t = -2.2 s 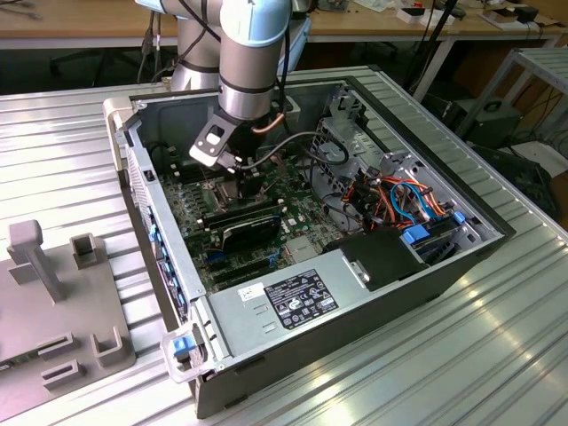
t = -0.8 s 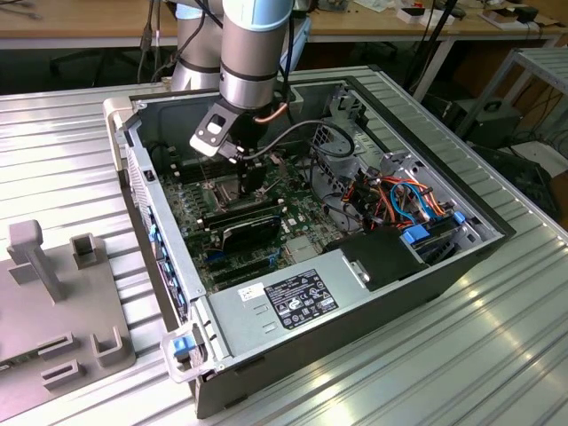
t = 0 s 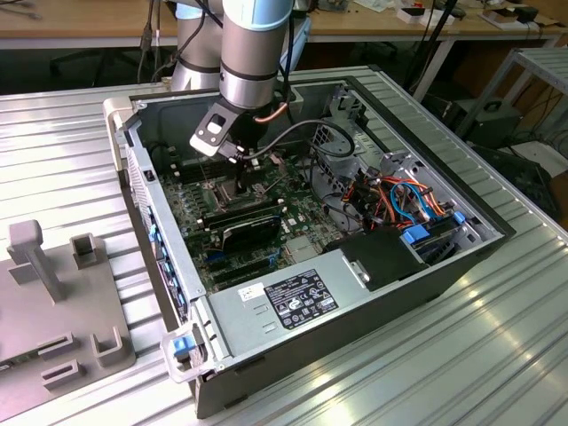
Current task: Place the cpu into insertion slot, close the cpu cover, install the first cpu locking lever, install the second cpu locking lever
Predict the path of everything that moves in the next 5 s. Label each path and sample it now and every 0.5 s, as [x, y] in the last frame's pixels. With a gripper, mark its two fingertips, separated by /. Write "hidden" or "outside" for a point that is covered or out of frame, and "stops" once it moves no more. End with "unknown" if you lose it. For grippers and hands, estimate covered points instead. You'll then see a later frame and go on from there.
gripper: [241, 190]/[233, 176] [237, 184]/[237, 183] [237, 183]/[237, 183] [237, 182]/[237, 182] [237, 182]/[237, 182] [237, 182]/[237, 182] [238, 180]/[238, 180] [238, 177]/[238, 177] [240, 177]/[240, 176] stops

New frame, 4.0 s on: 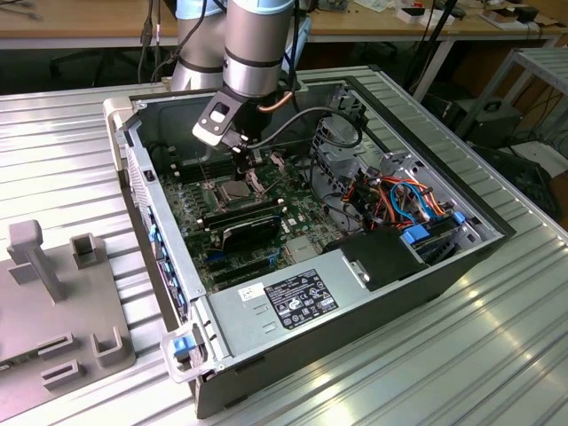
gripper: [240, 177]/[240, 176] [244, 176]/[244, 176] [244, 175]/[244, 175] [244, 173]/[244, 173] [244, 173]/[244, 172] [245, 172]/[245, 172] [248, 172]/[248, 172] [248, 172]/[248, 171] [249, 168]/[249, 168] [257, 166]/[257, 166] [262, 164]/[261, 164]

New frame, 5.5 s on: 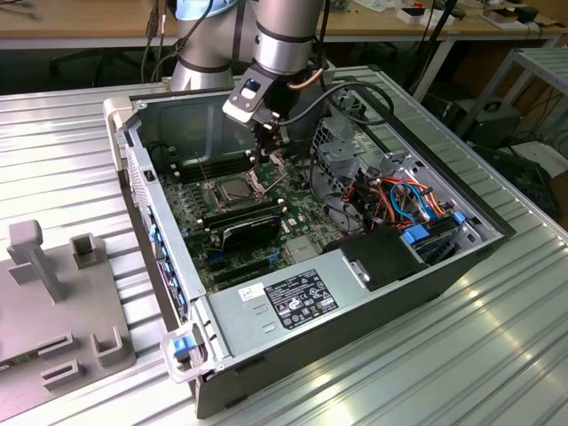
gripper: [263, 160]/[263, 160] [268, 159]/[268, 159] [268, 159]/[268, 159] [268, 159]/[268, 159] [270, 156]/[269, 155] [279, 154]/[279, 153] [286, 152]/[286, 152] [292, 151]/[292, 151] [293, 152]/[292, 152] [292, 153]/[292, 153] [291, 157]/[291, 156]

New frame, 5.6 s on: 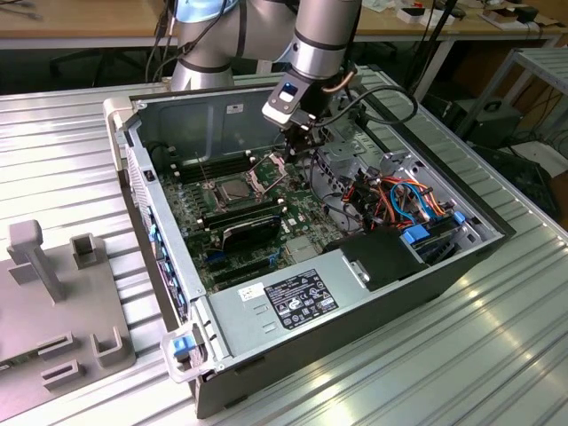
metal CPU socket cover: [267, 175] [266, 174] [264, 173] [261, 171] [255, 171] [246, 176] [236, 185] stops
gripper: [289, 159]/[289, 159] [286, 160]/[286, 160] [281, 161]/[281, 161] [274, 162]/[274, 162] [264, 165]/[264, 165] [256, 167]/[256, 167] [254, 168]/[254, 167] [248, 170]/[247, 170] [233, 177]/[233, 177] [224, 183]/[224, 182] [220, 188]/[220, 188]

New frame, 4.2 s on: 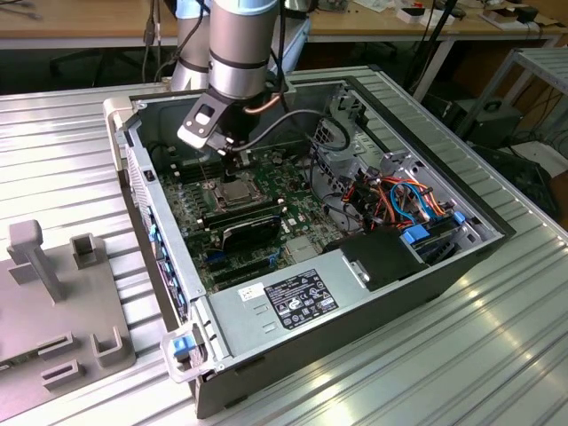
gripper: [229, 179]/[228, 179] [222, 185]/[222, 185] [220, 189]/[220, 189] [221, 187]/[220, 187] [222, 187]/[222, 187] [224, 187]/[224, 186] [224, 187]/[224, 186] [224, 186]/[224, 186] [225, 179]/[225, 179] stops

